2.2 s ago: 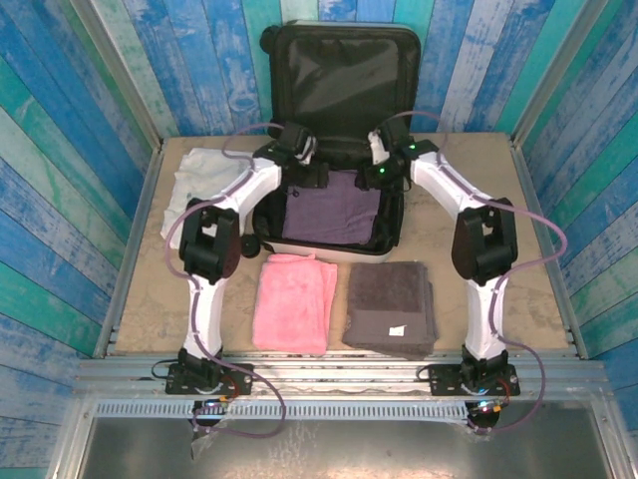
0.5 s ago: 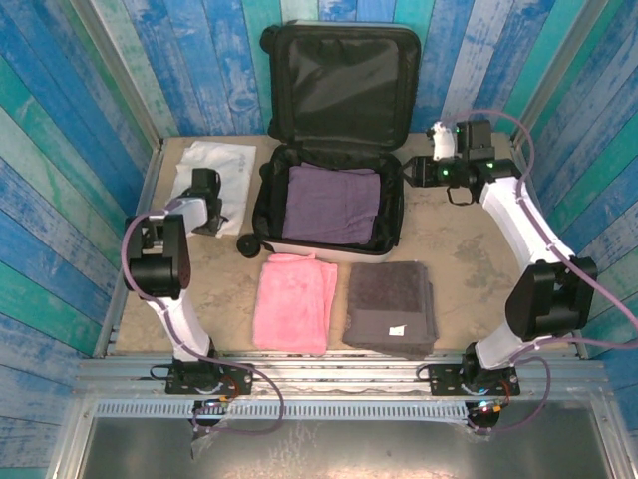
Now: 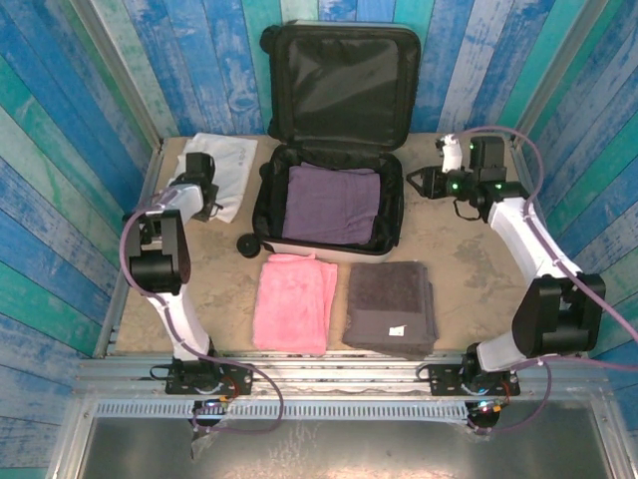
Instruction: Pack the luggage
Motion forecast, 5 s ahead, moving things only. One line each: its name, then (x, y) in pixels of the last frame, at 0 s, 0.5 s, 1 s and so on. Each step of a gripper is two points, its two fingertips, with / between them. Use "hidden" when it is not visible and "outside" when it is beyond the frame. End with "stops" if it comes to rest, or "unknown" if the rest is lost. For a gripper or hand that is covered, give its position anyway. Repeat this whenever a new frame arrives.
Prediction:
white folded t-shirt: (212, 177) (181, 183) (180, 168) (185, 142) (201, 141) (219, 140) (228, 141) (234, 140) (239, 141) (296, 128) (337, 124)
robot's left gripper: (201, 205)/(202, 204) (168, 170)/(169, 169) (159, 129)/(160, 128) (160, 97)/(161, 95) (180, 93)/(182, 91) (200, 95)/(202, 94) (210, 93)/(211, 92) (211, 89)/(212, 88) (219, 97)/(219, 95) (267, 88)/(268, 87) (307, 88)/(308, 86)
robot's right gripper: (408, 177)/(421, 175) (349, 192)/(363, 176) (276, 207)/(288, 177) (265, 173)/(277, 139) (264, 179)/(271, 141) (264, 177)/(268, 143) (270, 183)/(275, 159) (282, 170)/(285, 158) (293, 169)/(293, 168) (351, 137)/(351, 136) (391, 127)/(392, 126)

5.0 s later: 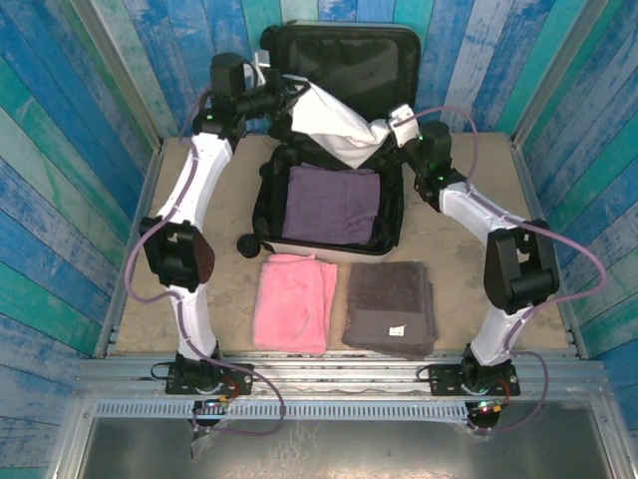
white folded t-shirt: (337, 124) (350, 134) (353, 141) (339, 146) (331, 148) (331, 149) (330, 164) (329, 177) (326, 184) (326, 189) (327, 194)
robot's left gripper: (308, 88)/(308, 86) (330, 103)/(331, 101) (326, 110)/(327, 109) (310, 116)/(310, 115) (305, 117)/(306, 116) (307, 117)/(308, 116) (301, 165)/(302, 165) (289, 169)/(290, 168) (280, 176)/(281, 175) (265, 184)/(280, 174) (265, 140)/(273, 137)
robot's right gripper: (391, 126)/(392, 126) (410, 128)/(411, 127) (407, 133)/(408, 133) (388, 146)/(389, 145) (380, 157)/(381, 156) (380, 162)/(381, 161) (378, 181)/(379, 180) (376, 197)/(377, 196) (370, 210)/(372, 208) (370, 232)/(391, 215) (388, 189)/(394, 187)

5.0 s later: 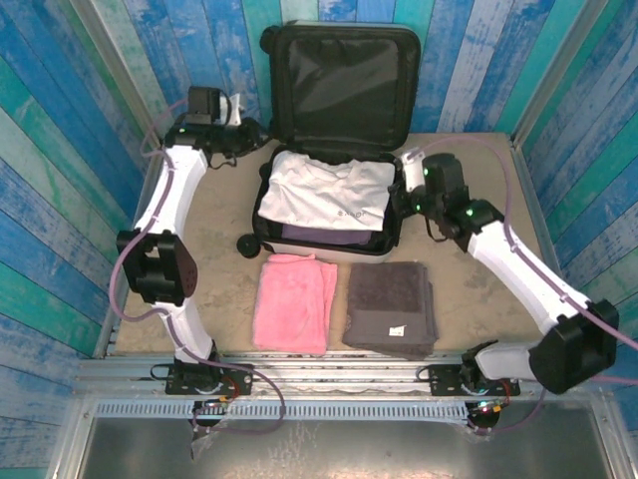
robot's left gripper: (264, 141)/(272, 137) (280, 189)/(280, 189) (284, 211)/(284, 211) (277, 148)/(289, 145) (282, 171)/(285, 170) (287, 170)/(293, 168) (271, 162)/(295, 157) (300, 211)/(328, 211) (341, 275)/(369, 275) (338, 289)/(368, 284) (347, 282)/(378, 275)
robot's right gripper: (388, 190)/(395, 188) (363, 226)/(364, 226) (356, 229)/(363, 227) (385, 168)/(394, 166) (380, 185)/(383, 184) (376, 183)/(385, 182) (388, 160)/(416, 155) (416, 224)/(445, 225) (413, 269)/(435, 273) (414, 287)/(427, 291) (414, 286)/(425, 289)

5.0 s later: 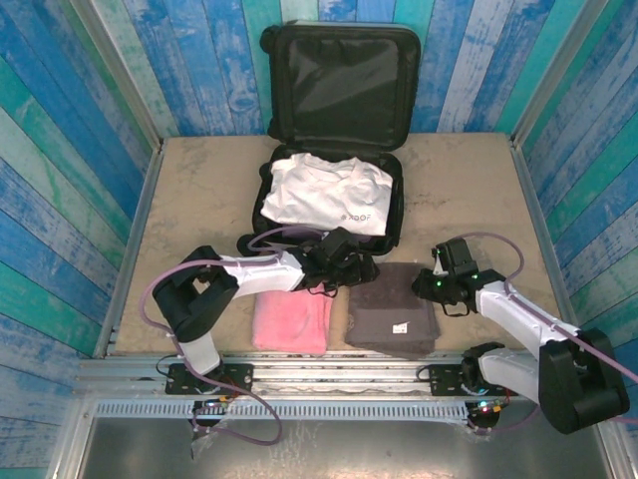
dark gray folded towel: (392, 308) (393, 308) (406, 316) (391, 279) (371, 242) (328, 210) (327, 187) (314, 191) stops
robot's left gripper: (348, 282)/(378, 275) (363, 280)/(383, 275) (383, 288)/(386, 287) (404, 242)/(408, 243) (361, 199)/(364, 200) (322, 165)/(325, 166) (322, 147)/(325, 148) (276, 159)/(303, 164) (239, 197)/(272, 191) (229, 283)/(254, 264) (246, 300)/(269, 280)
robot's right gripper: (414, 286)/(425, 289) (416, 287)/(426, 290) (421, 283)/(431, 286) (437, 253)/(451, 256) (442, 249)/(458, 252) (439, 244)/(456, 247) (436, 240)/(454, 243) (432, 239)/(450, 241) (383, 240)/(405, 238) (323, 288)/(349, 286) (288, 289)/(312, 290)

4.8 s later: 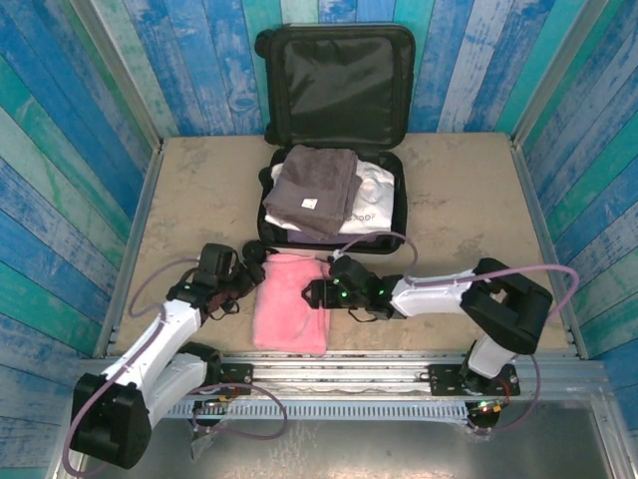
pink folded towel: (292, 303) (285, 303) (318, 263) (351, 222) (375, 189) (363, 188) stops
robot's left gripper: (240, 291)/(263, 271) (264, 294)/(282, 279) (289, 267)/(290, 266) (345, 180)/(347, 179) (374, 162)/(375, 162) (338, 170)/(348, 168) (322, 165)/(344, 160) (337, 147)/(361, 143) (357, 174)/(372, 171) (356, 191)/(370, 187) (357, 193)/(371, 189)
robot's right gripper: (305, 294)/(331, 294) (291, 290)/(304, 290) (299, 277)/(301, 276) (356, 202)/(359, 202) (388, 181)/(390, 182) (365, 181)/(383, 181) (387, 153)/(404, 151) (381, 172)/(387, 171) (379, 172)/(390, 172) (389, 153)/(394, 153) (381, 169)/(384, 169)

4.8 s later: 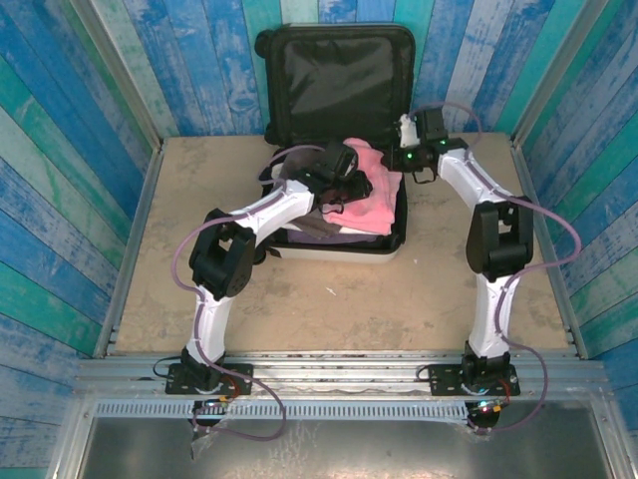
open hard-shell suitcase: (333, 146) (333, 146) (333, 146) (331, 146) (320, 145) stops
robot's right gripper: (382, 161)/(386, 162) (379, 168)/(386, 169) (400, 152)/(405, 152) (397, 173)/(398, 173) (385, 164)/(386, 164) (376, 164)/(381, 162) (376, 154)/(380, 153) (375, 165)/(377, 165) (367, 171)/(369, 170) (367, 168)/(376, 165) (381, 128)/(398, 125)

